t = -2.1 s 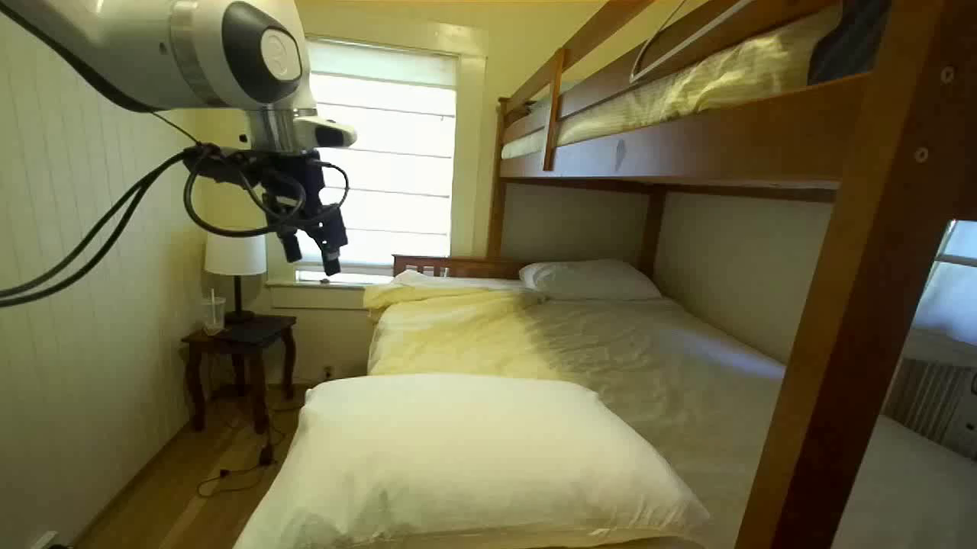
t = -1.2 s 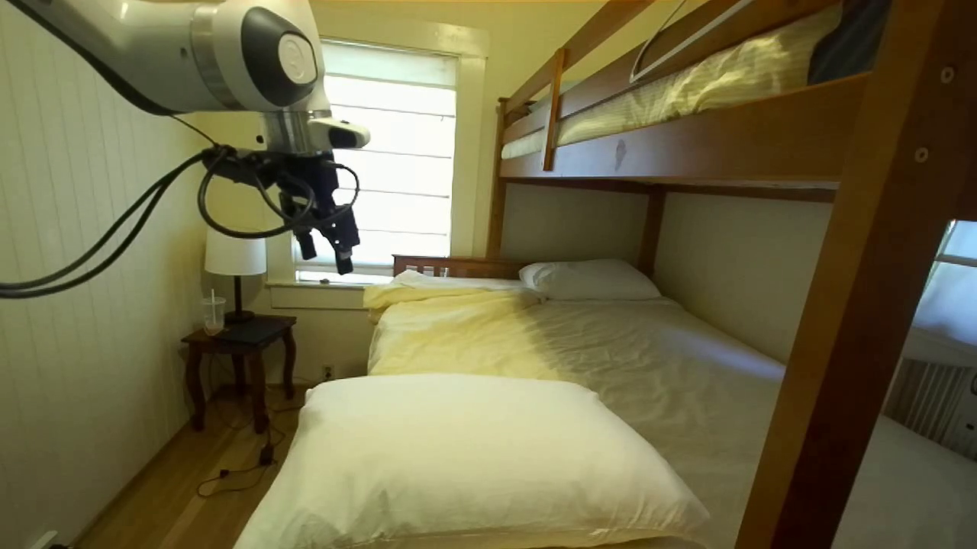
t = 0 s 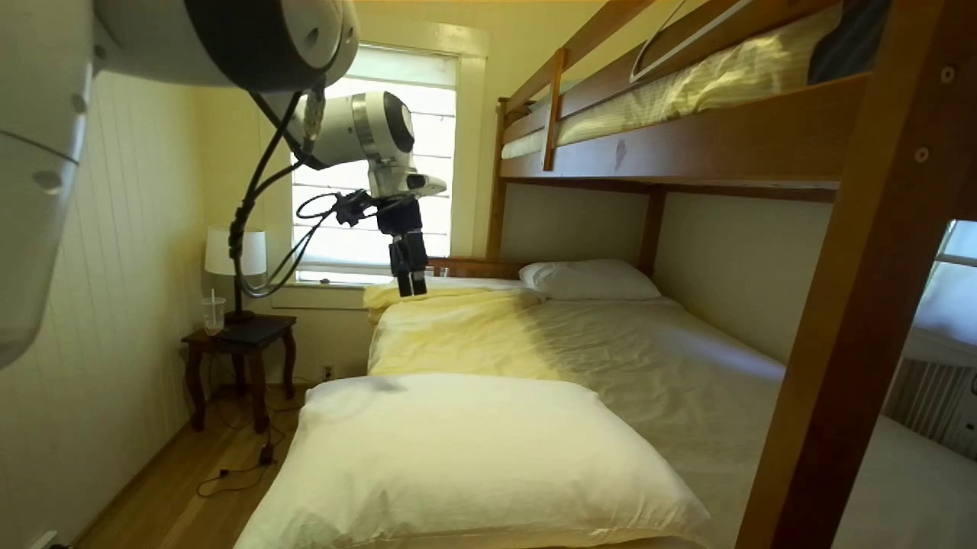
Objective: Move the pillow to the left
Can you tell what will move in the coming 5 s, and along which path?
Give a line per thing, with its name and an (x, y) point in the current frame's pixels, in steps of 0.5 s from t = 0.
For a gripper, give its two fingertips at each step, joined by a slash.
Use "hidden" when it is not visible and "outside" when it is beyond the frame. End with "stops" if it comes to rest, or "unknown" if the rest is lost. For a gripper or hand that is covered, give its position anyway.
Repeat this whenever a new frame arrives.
white pillow: (466, 461) (466, 461) (466, 461) (466, 461) (466, 461) (466, 462) (466, 462) (467, 456) (470, 434) (470, 430) (474, 423)
gripper: (422, 294)/(409, 296) (440, 303)/(430, 302) (451, 335)/(441, 329) (451, 341)/(442, 334) (456, 369)/(448, 361) (452, 394)/(448, 389) (448, 395)/(447, 395) (457, 374)/(456, 374) (469, 332)/(469, 332) (470, 330)/(470, 329) (478, 326)/(478, 326)

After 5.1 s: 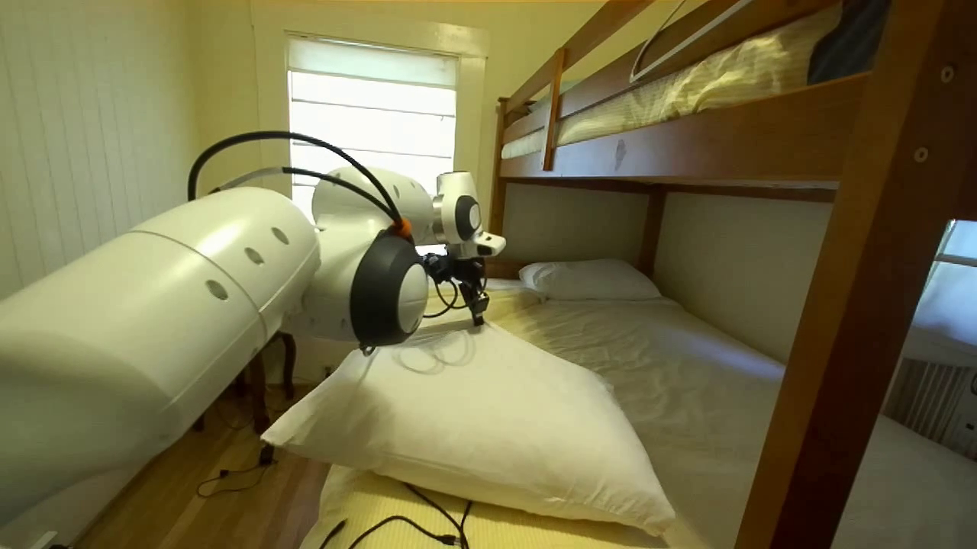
white pillow: (475, 422) (472, 397) (465, 386) stops
gripper: (479, 324)/(479, 323) (476, 302)/(476, 301) (471, 286)/(470, 285) (477, 269)/(467, 261) (484, 311)/(474, 297) (492, 365)/(493, 349) (493, 370)/(494, 355) (466, 364)/(465, 358) (459, 398)/(461, 396) (477, 458)/(478, 457) (491, 450)/(491, 450)

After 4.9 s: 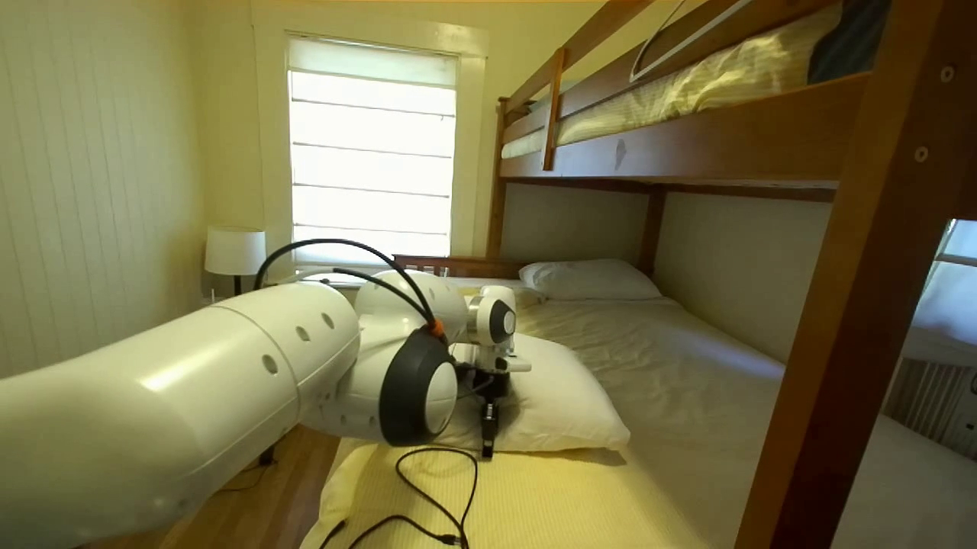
white pillow: (464, 390) (464, 384) (459, 372) (456, 357) (453, 345) (452, 342) stops
gripper: (489, 457)/(489, 457) (494, 429)/(494, 429) (492, 399)/(492, 399) (492, 370)/(492, 370) (485, 346)/(485, 346) (484, 344)/(484, 344) (486, 334)/(486, 334) (483, 320)/(483, 320) (484, 322)/(484, 322) (488, 326)/(487, 323) (482, 325)/(481, 307)

